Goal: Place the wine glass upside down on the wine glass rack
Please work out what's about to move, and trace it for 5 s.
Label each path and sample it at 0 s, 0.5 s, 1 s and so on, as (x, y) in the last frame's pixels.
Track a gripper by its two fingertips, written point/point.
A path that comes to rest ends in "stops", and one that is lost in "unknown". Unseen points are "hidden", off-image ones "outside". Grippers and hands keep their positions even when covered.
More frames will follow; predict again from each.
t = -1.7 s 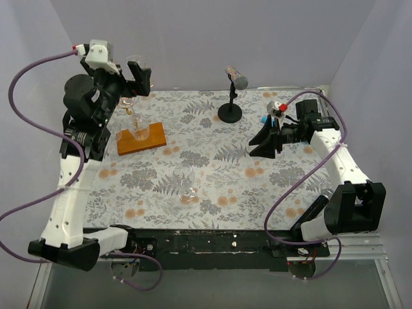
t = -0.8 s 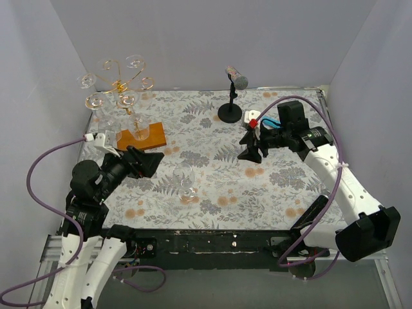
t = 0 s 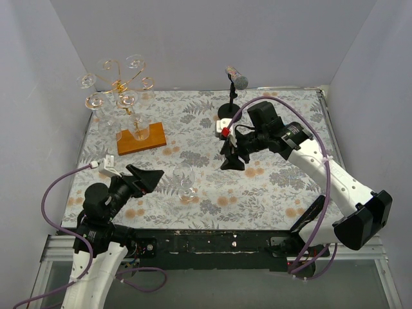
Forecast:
clear wine glass: (185, 180) (185, 180) (185, 180) (185, 180) (185, 180) (185, 180) (186, 180) (187, 180) (189, 180) (197, 172) (208, 161)
robot's left gripper: (149, 175)/(162, 170) (145, 174)/(160, 168) (145, 172)/(160, 167) (145, 170)/(160, 168) (144, 170)/(158, 168) (143, 170)/(158, 168) (143, 170)/(158, 169) (143, 170)/(158, 169) (143, 170)/(157, 169) (152, 173)/(164, 169) (167, 182)/(176, 175)
robot's right gripper: (220, 168)/(220, 154) (217, 168)/(217, 154) (211, 164)/(211, 149) (200, 164)/(200, 149) (186, 166)/(188, 154) (184, 167)/(185, 160) (184, 164)/(184, 162) (185, 166)/(185, 162) (186, 164)/(186, 164) (193, 153)/(193, 153) (213, 143)/(213, 143)

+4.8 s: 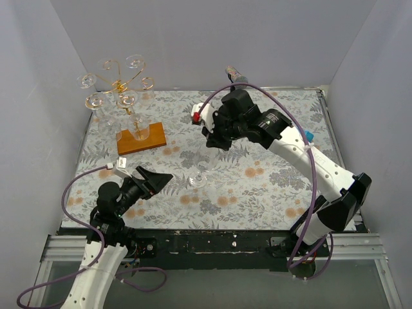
clear wine glass: (205, 164) (212, 159) (214, 157) (214, 156) (214, 156) (214, 158) (207, 161) (199, 161) (198, 162) stops
robot's left gripper: (162, 180)/(171, 174) (173, 187)/(181, 179) (186, 193)/(193, 184) (190, 190)/(196, 181) (198, 182)/(199, 180) (194, 179)/(195, 179) (182, 175)/(183, 175) (171, 172)/(172, 172) (164, 167)/(166, 167) (160, 164)/(162, 164) (161, 159)/(163, 160)
robot's right gripper: (206, 145)/(206, 145) (218, 140)/(218, 140) (220, 140)/(220, 140) (220, 139)/(220, 139) (220, 141)/(220, 141) (219, 143)/(220, 139) (225, 146)/(228, 132) (246, 140)/(251, 124) (251, 139)/(256, 123) stops

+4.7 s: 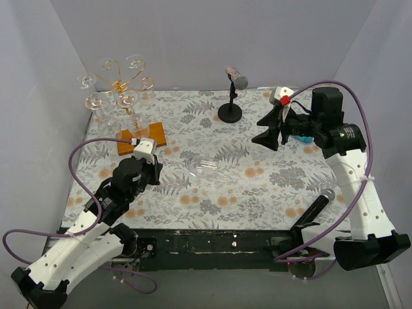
clear wine glass: (195, 165) (198, 164) (200, 164) (200, 160) (203, 158) (210, 157) (218, 152) (223, 149) (215, 145) (193, 114) (175, 95)
robot's left gripper: (160, 163)/(161, 164) (162, 155)/(164, 156) (165, 150)/(167, 151) (166, 144)/(168, 145) (172, 139)/(173, 140) (182, 138)/(183, 140) (197, 133)/(198, 134) (210, 136)/(211, 137) (200, 133)/(201, 134) (177, 100)/(178, 101) (160, 77)/(161, 79)
robot's right gripper: (251, 139)/(256, 124) (250, 139)/(255, 124) (249, 134)/(254, 120) (248, 132)/(253, 118) (247, 128)/(252, 114) (245, 125)/(250, 113) (240, 118)/(242, 108) (236, 119)/(238, 115) (236, 117)/(239, 113) (239, 119)/(242, 114) (244, 137)/(244, 130)

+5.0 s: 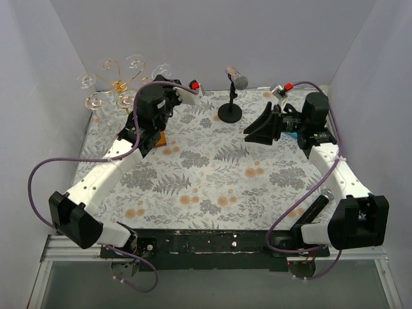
clear wine glass: (174, 94) (166, 89) (162, 89) (160, 90) (160, 91) (159, 91) (159, 92) (159, 92) (161, 93) (169, 98) (185, 110)
robot's left gripper: (159, 76)/(160, 78) (150, 71)/(150, 72) (143, 69)/(144, 70) (140, 69)/(141, 70) (139, 71)/(140, 72) (137, 71)/(138, 72) (137, 72)/(138, 73) (137, 74)/(138, 75) (141, 75)/(142, 76) (149, 77)/(150, 79) (161, 79)/(162, 81)
robot's right gripper: (244, 138)/(243, 131) (245, 147)/(243, 139) stops

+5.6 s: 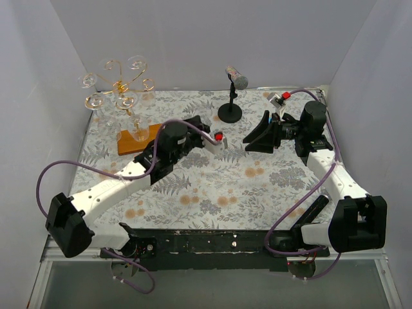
clear wine glass: (205, 125) (223, 154) (226, 155) (227, 156) (227, 156) (227, 156) (227, 156) (228, 156) (224, 150) (206, 117) (187, 87)
robot's left gripper: (198, 116)/(198, 118) (220, 142)/(220, 143) (224, 144)/(224, 146) (226, 148)/(225, 149) (230, 146)/(229, 156) (219, 134)/(241, 158) (215, 140)/(233, 138) (223, 145)/(228, 144) (224, 143)/(225, 143) (204, 110)/(205, 109) (189, 76)/(190, 74)
robot's right gripper: (245, 147)/(243, 140) (237, 145)/(236, 145) (234, 143)/(234, 144) (233, 146)/(234, 146) stops

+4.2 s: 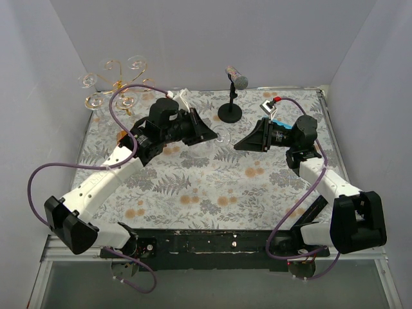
clear wine glass: (220, 146) (194, 92) (182, 83) (165, 75) (159, 79) (150, 84) (146, 86) (144, 89) (145, 93) (146, 95) (147, 96)
robot's left gripper: (215, 136)/(216, 135) (192, 82)/(193, 81) (184, 70)/(184, 68) (161, 59)/(162, 57) (154, 63)/(154, 62) (145, 67)/(145, 65) (140, 68)/(140, 66) (137, 71)/(137, 69) (139, 75)/(139, 73) (142, 76)/(142, 74) (144, 76)/(144, 75)

